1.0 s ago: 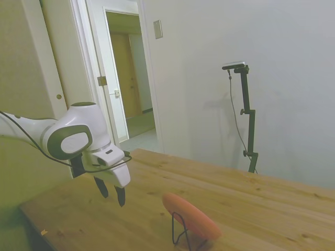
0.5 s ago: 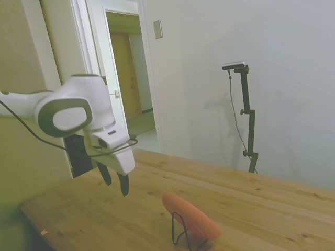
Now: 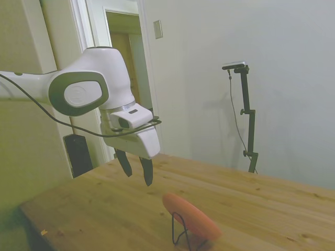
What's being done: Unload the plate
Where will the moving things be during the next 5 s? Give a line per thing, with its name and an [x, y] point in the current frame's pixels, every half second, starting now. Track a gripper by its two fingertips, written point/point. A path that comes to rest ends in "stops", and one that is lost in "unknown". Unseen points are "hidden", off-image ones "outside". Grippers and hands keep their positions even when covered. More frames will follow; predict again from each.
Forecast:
salmon pink plate: [192, 216] [192, 216] [192, 216] [192, 216] [192, 216] [192, 216] [192, 216] [192, 217] [194, 220] [211, 216] [218, 172]
black wire plate stand: [190, 233] [190, 233] [190, 233] [190, 233] [190, 233] [190, 233] [190, 233] [191, 233] [194, 233] [211, 234] [211, 234]
gripper: [149, 183]/[131, 174] [164, 179]/[139, 172] [152, 176]/[126, 165] [186, 178]/[156, 174] [185, 196]/[157, 201] [186, 202]/[161, 209] [190, 208]/[164, 215] [194, 213]/[177, 218] [190, 216]/[186, 217] [193, 209]/[193, 209] [198, 170]/[198, 170]

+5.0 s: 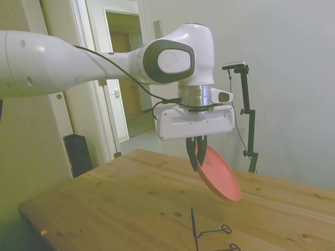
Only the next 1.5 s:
salmon pink plate: [218, 172] [215, 170] [219, 187] [224, 203]
gripper: [198, 170]/[198, 170] [194, 165]/[194, 165] [193, 193]/[193, 193] [198, 200]/[198, 200]

